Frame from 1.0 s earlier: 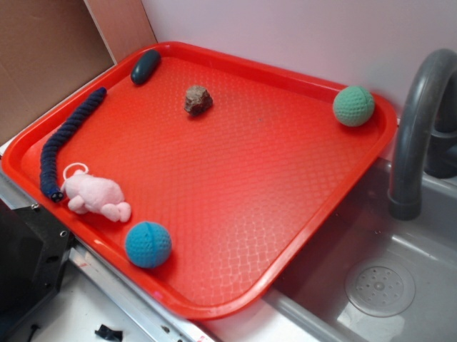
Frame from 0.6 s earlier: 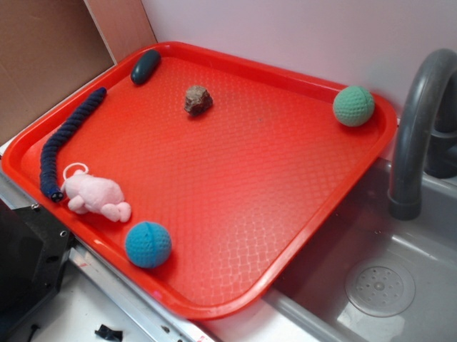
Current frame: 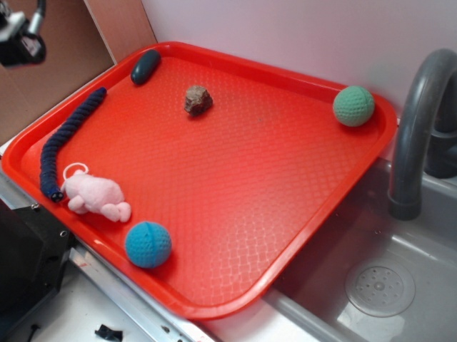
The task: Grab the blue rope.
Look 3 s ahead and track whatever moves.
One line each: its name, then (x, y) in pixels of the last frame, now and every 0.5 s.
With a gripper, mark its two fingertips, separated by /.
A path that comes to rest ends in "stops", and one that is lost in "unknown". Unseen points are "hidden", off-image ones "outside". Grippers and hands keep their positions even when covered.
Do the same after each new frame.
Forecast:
dark blue rope: (63, 135) (63, 135) (62, 135) (61, 139) (66, 139) (64, 141) (64, 148)
robot's right gripper: outside/(29, 50) (18, 107)/(70, 96) (41, 139)/(86, 127) (48, 156)/(91, 147) (48, 155)/(85, 147) (57, 152)/(76, 148) (63, 125)/(81, 124)

